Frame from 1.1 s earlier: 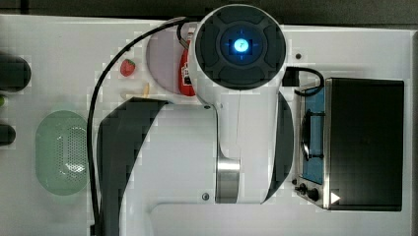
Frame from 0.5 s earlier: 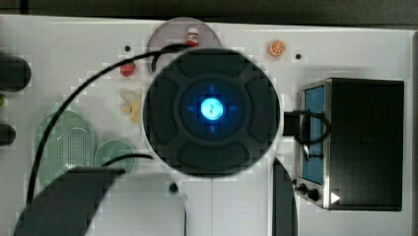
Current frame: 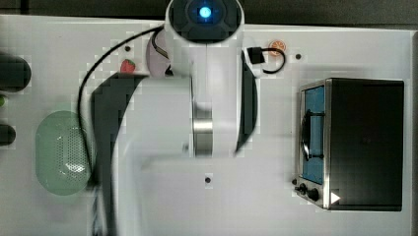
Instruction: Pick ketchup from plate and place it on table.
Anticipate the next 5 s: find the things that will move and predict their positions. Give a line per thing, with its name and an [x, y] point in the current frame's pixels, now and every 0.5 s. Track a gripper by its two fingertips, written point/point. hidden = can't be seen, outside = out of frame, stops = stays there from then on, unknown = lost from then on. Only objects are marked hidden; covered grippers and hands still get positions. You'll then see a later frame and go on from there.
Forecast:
red ketchup bottle: hidden hidden hidden [182, 60] [184, 56] [187, 52] [201, 37] [236, 66] [236, 109] [226, 120] [223, 122]
gripper: [220, 108]/[185, 87] [219, 102]/[189, 91] [215, 80]/[187, 77] [201, 78]/[174, 77] [195, 77]/[176, 77] [201, 74]/[182, 73] [217, 71]/[193, 68] [253, 102]/[227, 92] [250, 145]/[229, 136] [234, 144]/[215, 138] [237, 142]/[209, 132]

